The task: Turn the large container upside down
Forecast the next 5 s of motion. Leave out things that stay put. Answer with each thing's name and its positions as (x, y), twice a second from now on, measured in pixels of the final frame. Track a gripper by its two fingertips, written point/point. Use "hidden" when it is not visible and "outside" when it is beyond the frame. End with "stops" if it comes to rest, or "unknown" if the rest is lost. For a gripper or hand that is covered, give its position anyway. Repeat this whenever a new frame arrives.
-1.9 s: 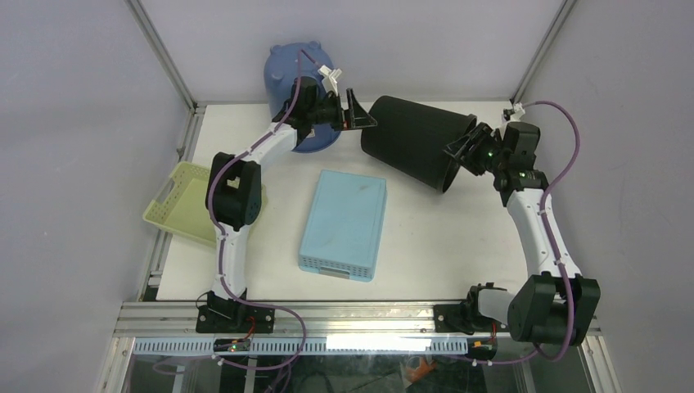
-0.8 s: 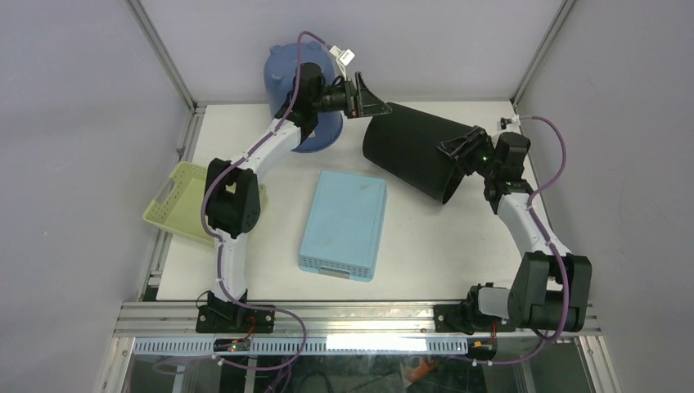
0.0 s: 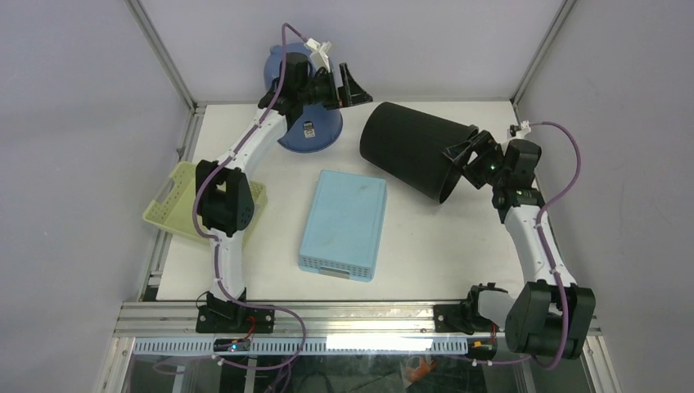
large black container: (420, 149) (426, 140) (430, 134) (434, 132) (433, 134) (416, 144) (403, 152) (406, 151) stops
light blue basket: (343, 225) (343, 225) (343, 225) (343, 225) (342, 225) (341, 227) (340, 228) (336, 226) (322, 221) (306, 218) (306, 218)
robot's left gripper: (355, 102)/(372, 98) (359, 125)/(376, 120) (374, 136)/(388, 131) (373, 142)/(386, 137) (354, 114)/(368, 111) (340, 124)/(357, 120) (354, 151)/(376, 156) (387, 218)/(407, 227) (359, 201)/(383, 206) (344, 138)/(369, 136) (342, 132)/(364, 126)
robot's right gripper: (444, 150)/(458, 166) (455, 152)/(466, 164) (447, 150)/(452, 156) (442, 146)/(448, 151) (435, 142)/(435, 142) (423, 163)/(427, 165) (427, 167)/(436, 172) (428, 162)/(434, 165) (429, 163)/(432, 165) (430, 164)/(441, 170) (437, 147)/(447, 151)

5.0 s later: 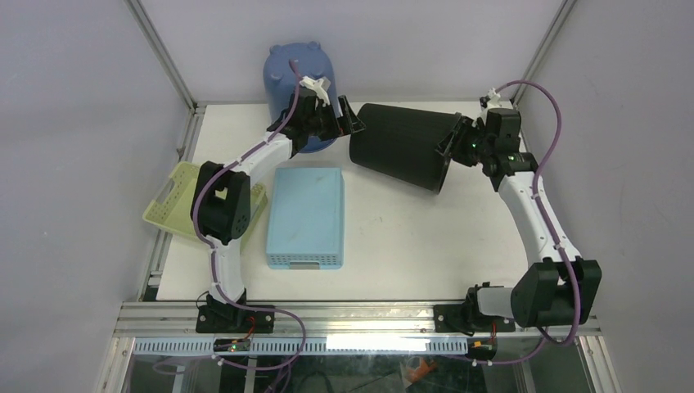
large black container: (406, 145) (410, 140) (408, 142) (389, 131) (389, 128) (396, 131) (402, 137) (407, 143) (407, 148) (416, 145) (434, 132)
robot's left gripper: (343, 132)/(364, 126) (352, 131)/(371, 126) (347, 126)/(366, 121) (338, 104)/(359, 102) (336, 106)/(356, 105) (336, 106)/(357, 105) (337, 106)/(358, 106) (340, 116)/(360, 115) (348, 127)/(368, 127) (350, 155)/(372, 154) (419, 134)/(441, 137)
robot's right gripper: (437, 147)/(447, 151) (438, 146)/(441, 148) (428, 147)/(430, 148) (411, 131)/(411, 132) (412, 136)/(412, 137) (422, 166)/(422, 167) (426, 182)/(425, 186) (429, 186)/(427, 197) (442, 170)/(447, 190) (457, 193)/(472, 215) (474, 184)/(496, 205)

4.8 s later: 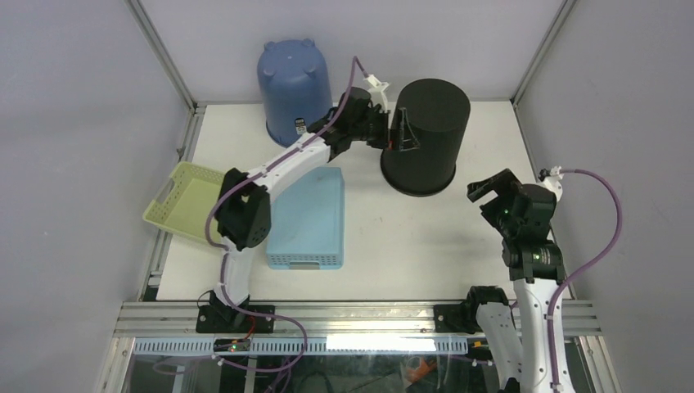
large black container: (425, 137) (451, 123) (457, 120) stops
light blue basket: (306, 218) (306, 218) (306, 218) (306, 218) (317, 217) (389, 219) (397, 219) stops
yellow-green basket: (206, 207) (206, 207) (206, 207) (206, 207) (206, 207) (206, 207) (206, 207) (206, 207) (221, 211) (259, 240) (261, 242)
robot's left gripper: (395, 142)/(417, 144) (439, 156)/(457, 161) (319, 133)/(347, 135) (271, 201)/(301, 192) (270, 207)/(299, 197) (351, 213)/(378, 216) (271, 181)/(302, 177) (241, 196)/(270, 187) (275, 195)/(281, 194) (297, 217)/(324, 217) (265, 189)/(289, 173)
robot's right gripper: (472, 185)/(492, 207) (477, 186)/(501, 206) (405, 199)/(430, 208) (385, 186)/(414, 193) (389, 186)/(418, 192) (412, 186)/(443, 195) (407, 189)/(438, 197) (398, 191)/(428, 197) (398, 190)/(428, 196) (397, 190)/(426, 196) (341, 203)/(369, 197)

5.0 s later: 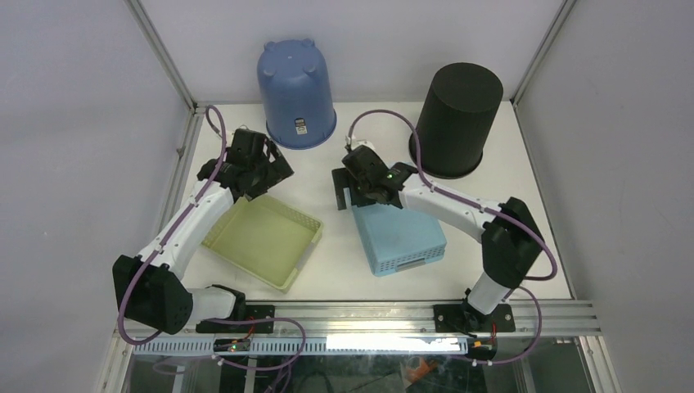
light blue basket: (397, 219) (401, 227) (432, 249) stops
yellow-green basket: (261, 242) (261, 242) (263, 238) (287, 213) (368, 174) (354, 190) (344, 190) (344, 190) (340, 190) (334, 190) (308, 190)
robot's left gripper: (265, 189)/(290, 173) (268, 204)/(290, 184) (276, 210)/(294, 195) (319, 196)/(320, 196) (368, 158)/(368, 158) (351, 167)/(351, 166) (339, 187)/(342, 172) (325, 181)/(336, 169) (297, 173)/(313, 163) (294, 214)/(311, 202) (307, 221)/(324, 211)
robot's right gripper: (341, 202)/(369, 196) (330, 176)/(356, 166) (389, 193)/(419, 187) (391, 186)/(422, 182) (408, 168)/(441, 170) (408, 168)/(441, 171) (391, 169)/(420, 175) (361, 176)/(385, 184) (345, 172)/(366, 181) (339, 174)/(360, 184) (292, 176)/(313, 182)

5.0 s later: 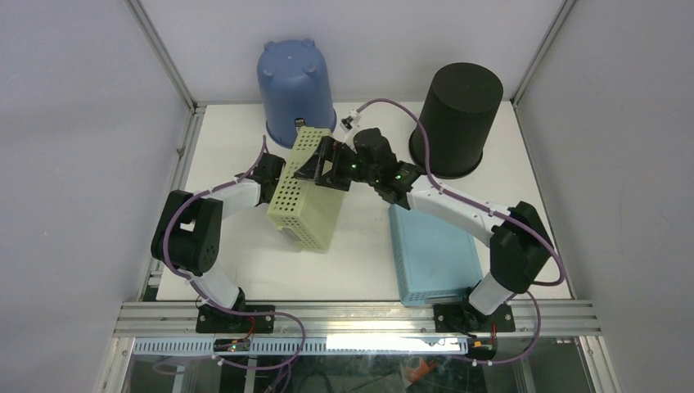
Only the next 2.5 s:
yellow-green basket: (309, 190) (301, 190) (286, 193) (268, 198) (260, 199) (260, 199)
robot's left gripper: (309, 223)/(326, 212) (293, 215)/(309, 201) (258, 207)/(272, 186) (204, 147)/(223, 124) (276, 140)/(306, 130) (277, 167)/(309, 161)
robot's right gripper: (296, 174)/(316, 181) (289, 177)/(310, 183) (276, 166)/(296, 173) (271, 166)/(295, 170) (366, 148)/(400, 150) (447, 169)/(485, 179)

